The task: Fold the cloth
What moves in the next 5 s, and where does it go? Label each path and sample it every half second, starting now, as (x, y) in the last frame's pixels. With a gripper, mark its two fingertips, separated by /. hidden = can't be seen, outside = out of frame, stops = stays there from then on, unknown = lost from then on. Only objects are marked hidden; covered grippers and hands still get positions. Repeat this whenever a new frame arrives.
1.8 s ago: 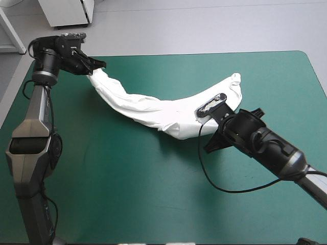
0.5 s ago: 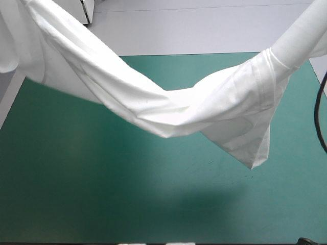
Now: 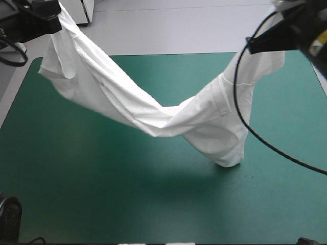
white T-shirt: (165, 108) (164, 104) (166, 107) (169, 111) stops
left gripper: (57, 14)/(59, 13) (83, 49)/(86, 47) (92, 63)/(95, 62) (101, 77)/(104, 75) (102, 80)/(106, 78) (98, 76)/(103, 73) (94, 71)/(101, 67) (91, 77)/(98, 73) (98, 104)/(105, 96) (98, 104)/(101, 101) (98, 104)/(101, 102)
right gripper: (280, 20)/(278, 18) (239, 68)/(237, 66) (237, 77)/(234, 75) (235, 85)/(232, 83) (236, 85)/(232, 83) (241, 78)/(233, 77) (245, 72)/(234, 72) (244, 72)/(233, 71) (244, 71)/(233, 71) (243, 68)/(231, 67) (245, 88)/(233, 87)

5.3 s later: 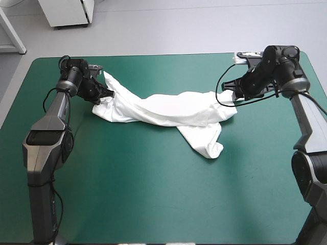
white T-shirt: (170, 113) (170, 113) (170, 113) (170, 112) (183, 100) (186, 80) (176, 65) (156, 90) (166, 133) (166, 141) (167, 142)
left gripper: (98, 104)/(101, 102) (98, 104)/(101, 102) (98, 104)/(101, 102) (98, 102)/(101, 100) (92, 72)/(95, 70) (73, 34)/(76, 32) (53, 6)/(56, 4) outside (55, 20)/(58, 19) (100, 57)/(103, 55) (107, 71)/(110, 70)
right gripper: (247, 101)/(235, 100) (244, 113)/(232, 114) (238, 116)/(228, 116) (233, 116)/(228, 115) (238, 86)/(236, 84) (257, 41)/(254, 40) (276, 6)/(273, 4) outside (268, 24)/(265, 22) (231, 65)/(228, 64) (226, 74)/(222, 73)

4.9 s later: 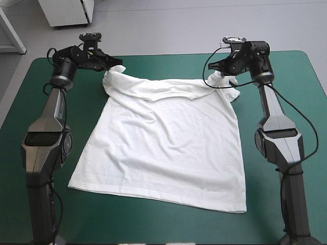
left gripper: (107, 71)/(110, 69) (107, 73)/(112, 70) (107, 74)/(114, 72) (102, 74)/(110, 72) (86, 115)/(97, 114) (66, 153)/(78, 152) (65, 172)/(76, 171) (65, 187)/(75, 184) (70, 186)/(77, 184) (75, 185)/(78, 184) (76, 185)/(79, 184)
right gripper: (224, 76)/(222, 75) (230, 72)/(223, 70) (236, 68)/(225, 66) (240, 59)/(227, 56) (242, 58)/(228, 55) (243, 63)/(229, 61) (244, 63)/(229, 60) (244, 72)/(230, 69) (247, 108)/(234, 108) (250, 145)/(237, 146) (254, 190)/(241, 190)

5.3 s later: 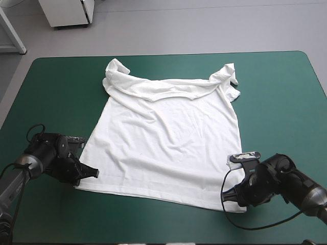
white T-shirt: (167, 142) (167, 142) (167, 129) (169, 111) (175, 81) (166, 90) (156, 100) (157, 77) (165, 38) (168, 66) (168, 76)
left gripper: (76, 185)/(79, 184) (76, 185)/(79, 184) (80, 159)/(83, 157) (79, 120)/(82, 118) (62, 39)/(65, 37) outside outside outside outside (101, 48)/(104, 46) (100, 76)/(103, 74)
right gripper: (253, 206)/(240, 205) (244, 211)/(240, 210) (240, 176)/(237, 175) (246, 129)/(244, 127) (292, 39)/(289, 37) outside outside outside outside (226, 53)/(223, 52) (232, 86)/(230, 84)

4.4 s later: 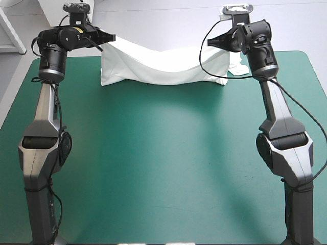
white T-shirt: (168, 64) (168, 75) (169, 85) (169, 107) (170, 131) (171, 151) stops
left gripper: (102, 44)/(104, 42) (101, 72)/(103, 70) (99, 99)/(102, 98) (87, 147)/(90, 145) (81, 182)/(84, 181) (78, 211)/(82, 209) (82, 210)/(91, 207) (75, 193)/(88, 188) (80, 147)/(91, 143) (85, 139)/(95, 135) (90, 130)/(98, 127)
right gripper: (225, 48)/(222, 47) (231, 81)/(229, 80) (238, 113)/(235, 112) (249, 155)/(246, 154) (258, 189)/(255, 187) (266, 217)/(262, 215) (268, 215)/(262, 210) (275, 187)/(268, 174) (271, 152)/(262, 138) (271, 151)/(263, 136) (272, 149)/(263, 134)

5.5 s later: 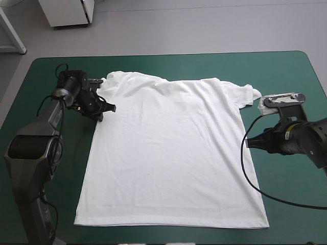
white T-shirt: (172, 152) (172, 152) (172, 152) (172, 152) (172, 152) (172, 151) (173, 140) (174, 113) (175, 84) (173, 75) (171, 69)
left gripper: (95, 122)/(102, 120) (102, 120)/(105, 119) (103, 120)/(105, 119) (103, 120)/(105, 119) (103, 120)/(105, 119) (106, 119)/(108, 118) (106, 100)/(108, 99) (96, 62)/(99, 61) (84, 33)/(87, 31) (84, 20)/(87, 18) (84, 11)/(87, 9)
right gripper: (272, 148)/(264, 133) (265, 139)/(252, 136) (257, 128)/(242, 126) (251, 120)/(236, 119) (243, 120)/(235, 119) (238, 118)/(235, 117) (240, 98)/(237, 98) (248, 65)/(245, 64) (259, 41)/(256, 39) (258, 31)/(256, 29) (258, 24)/(255, 23)

